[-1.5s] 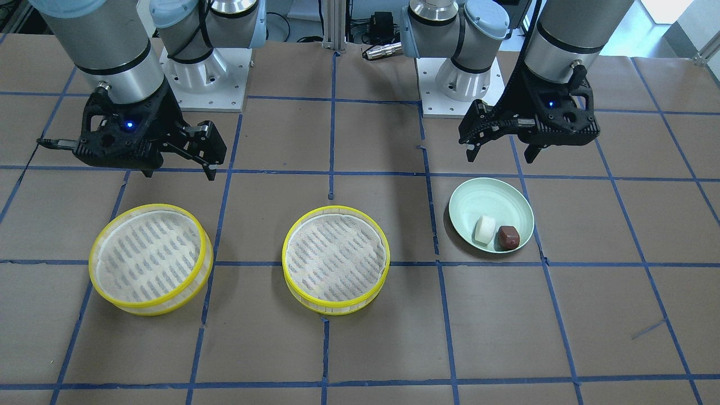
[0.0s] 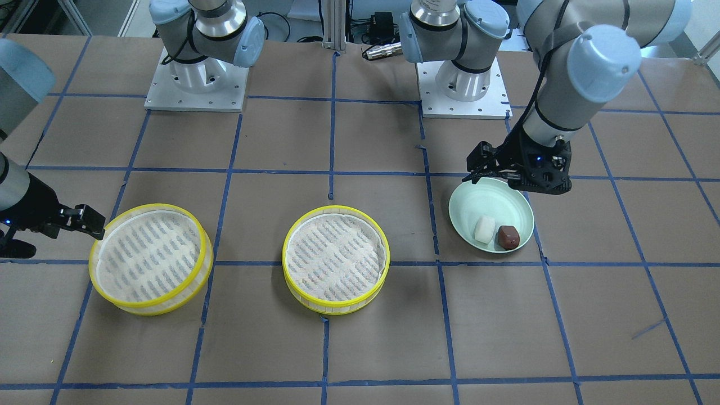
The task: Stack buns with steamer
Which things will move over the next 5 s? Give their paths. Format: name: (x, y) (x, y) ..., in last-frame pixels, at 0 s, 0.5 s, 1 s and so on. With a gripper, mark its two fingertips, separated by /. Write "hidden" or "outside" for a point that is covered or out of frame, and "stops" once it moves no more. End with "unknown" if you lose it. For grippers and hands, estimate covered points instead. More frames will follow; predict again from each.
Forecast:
yellow steamer basket: (151, 259) (151, 259) (151, 261) (136, 242) (119, 219) (107, 198) (140, 197) (177, 200) (232, 218) (287, 236) (330, 249)
white bun: (485, 230) (485, 230) (485, 230) (479, 233) (473, 236) (460, 240) (403, 244) (358, 246) hidden hidden hidden
robot's left gripper: (519, 185)/(475, 180) (499, 194)/(462, 190) (497, 210)/(464, 206) (500, 224)/(467, 221) (488, 231)/(482, 231) (466, 233)/(463, 233) (385, 232)/(382, 231) (366, 238)/(346, 237) (426, 246)/(382, 242) (530, 244)/(490, 234) (545, 242)/(507, 233)
robot's right gripper: (104, 233)/(60, 232) (112, 255)/(76, 255) (105, 257)/(92, 257) (100, 257)/(96, 257) (79, 247)/(75, 247) (40, 190)/(35, 190) (43, 178)/(39, 178) (114, 200)/(109, 201) (151, 224)/(146, 224) (231, 248)/(227, 248) (275, 247)/(271, 247)

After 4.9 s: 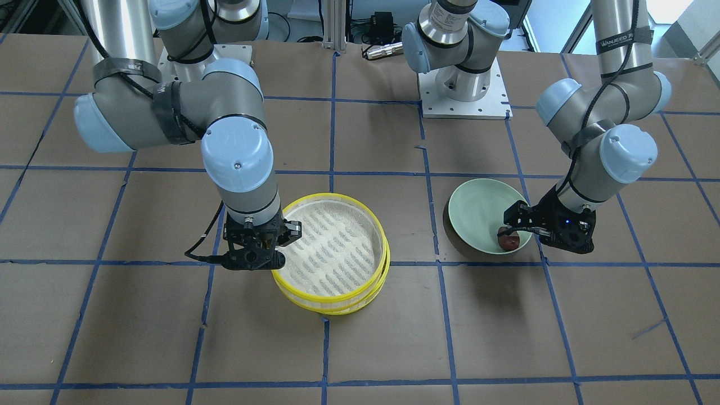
brown bun: (509, 240) (505, 241) (502, 243) (478, 241) (405, 236) (349, 260) (323, 272) stops
robot's left gripper: (547, 242)/(508, 232) (536, 244)/(499, 236) (519, 244)/(501, 240) (484, 245)/(478, 245) (387, 228)/(381, 228) (344, 235)/(320, 232) (401, 245)/(353, 237) (490, 198)/(442, 193) (531, 140)/(480, 138) (531, 133)/(479, 131) (528, 133)/(477, 131)
robot's right gripper: (270, 248)/(266, 248) (281, 245)/(277, 245) (281, 243)/(277, 243) (291, 238)/(253, 238) (229, 183)/(175, 179) (205, 159)/(150, 154) stops

